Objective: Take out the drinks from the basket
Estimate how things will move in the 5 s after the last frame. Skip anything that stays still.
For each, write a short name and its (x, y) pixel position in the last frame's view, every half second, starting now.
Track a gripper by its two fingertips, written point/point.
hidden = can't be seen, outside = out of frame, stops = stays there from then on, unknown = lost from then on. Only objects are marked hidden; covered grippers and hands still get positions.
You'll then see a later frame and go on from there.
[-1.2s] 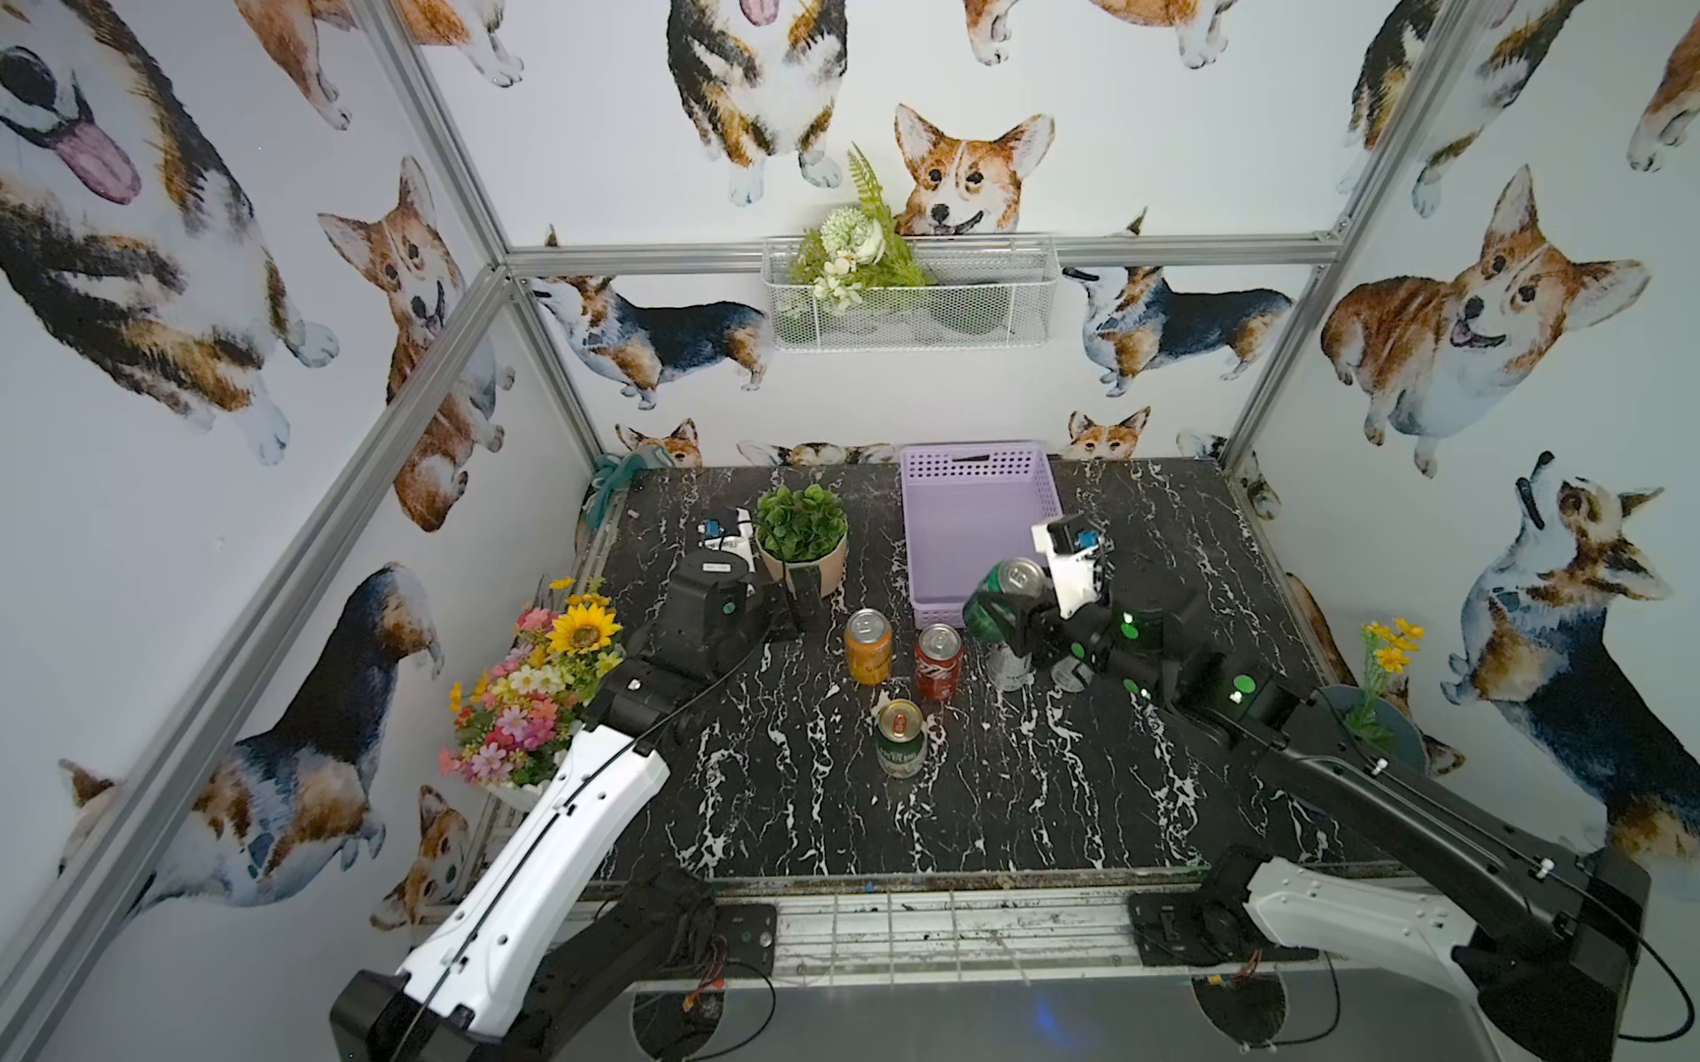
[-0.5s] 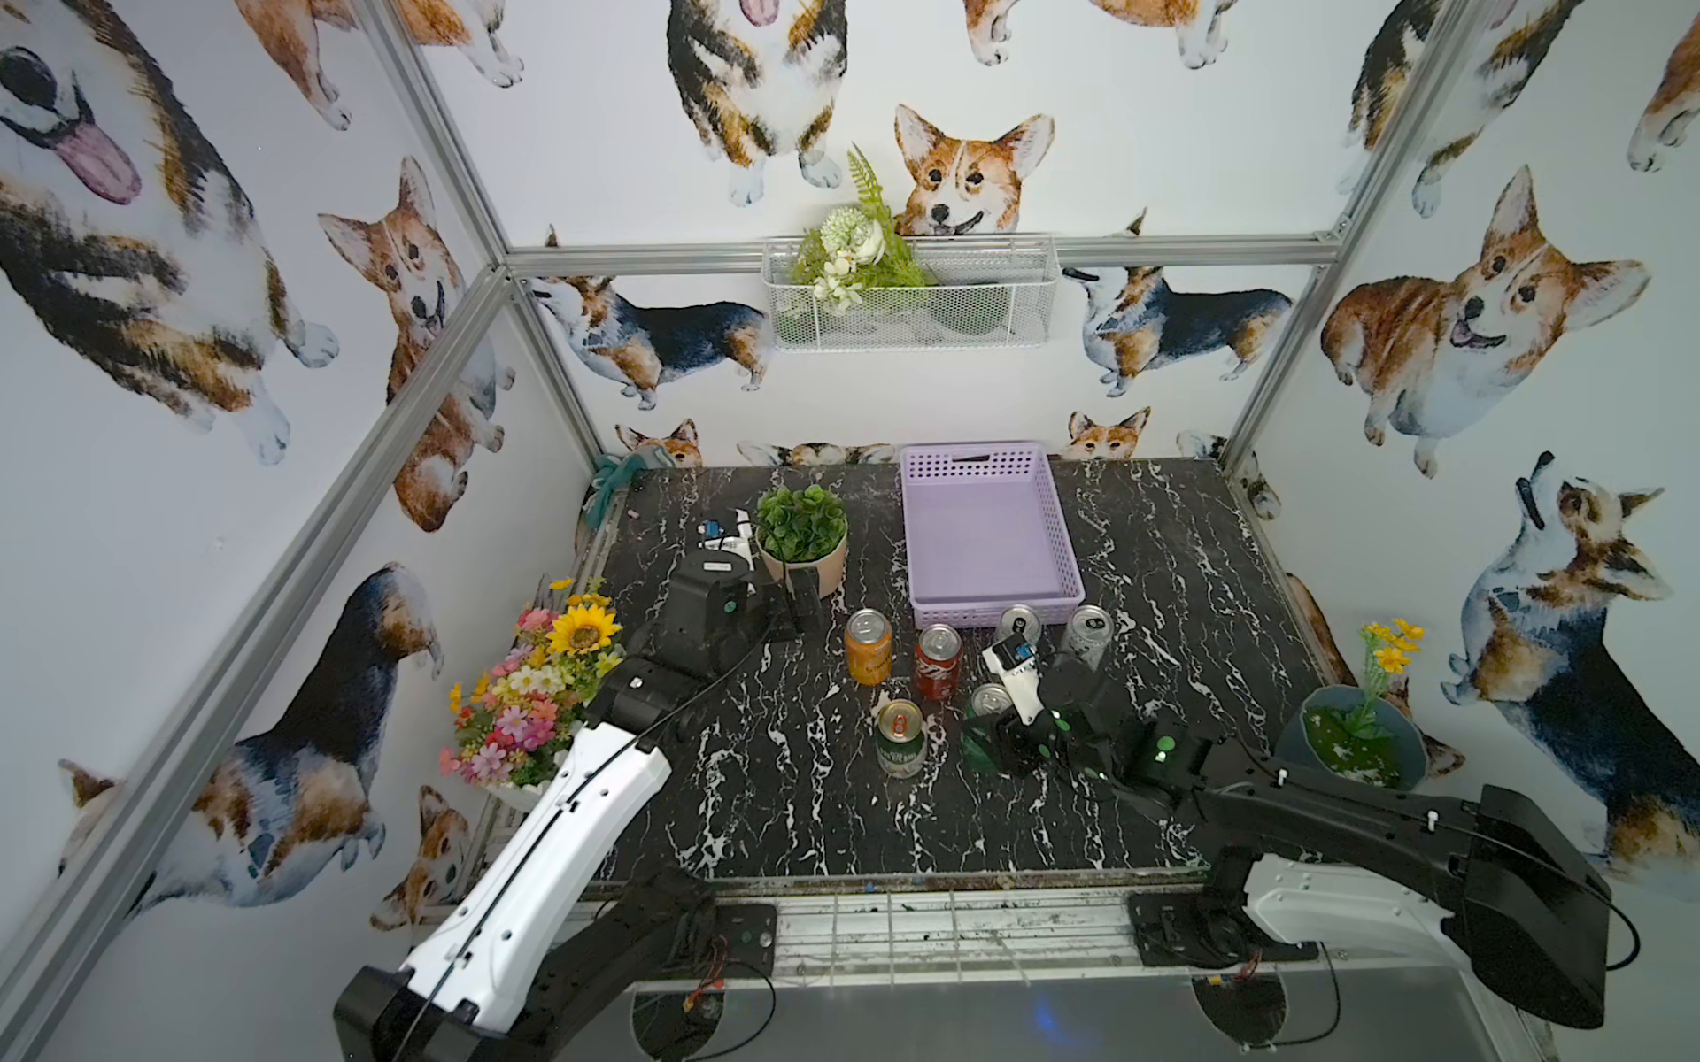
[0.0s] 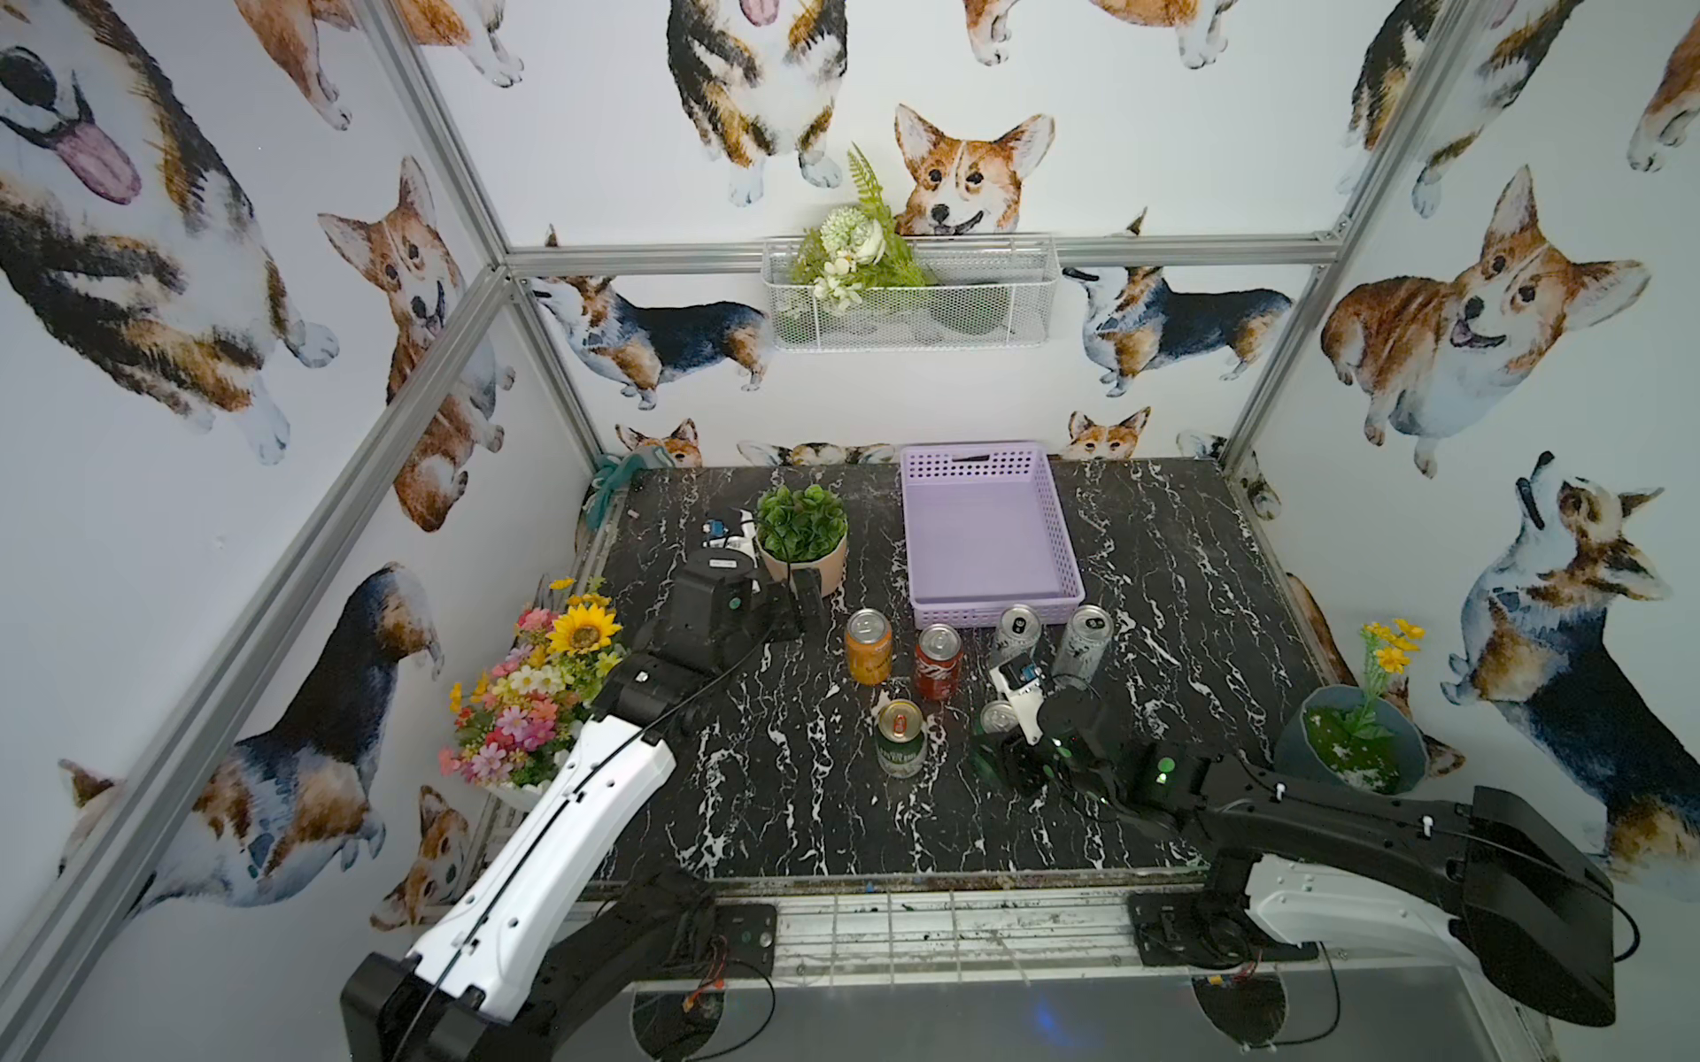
robot's left gripper: (748, 587)/(817, 574) (748, 581)/(817, 567) (731, 540)/(802, 525) (711, 576)/(779, 575) (679, 628)/(746, 621) stops
robot's right gripper: (976, 740)/(1007, 717) (965, 685)/(1022, 654) (1040, 546)/(1113, 541) (1095, 488)/(1165, 504) (1098, 500)/(1167, 517) (1156, 513)/(1223, 538) (1166, 581)/(1235, 596) (1143, 607)/(1208, 615) stops

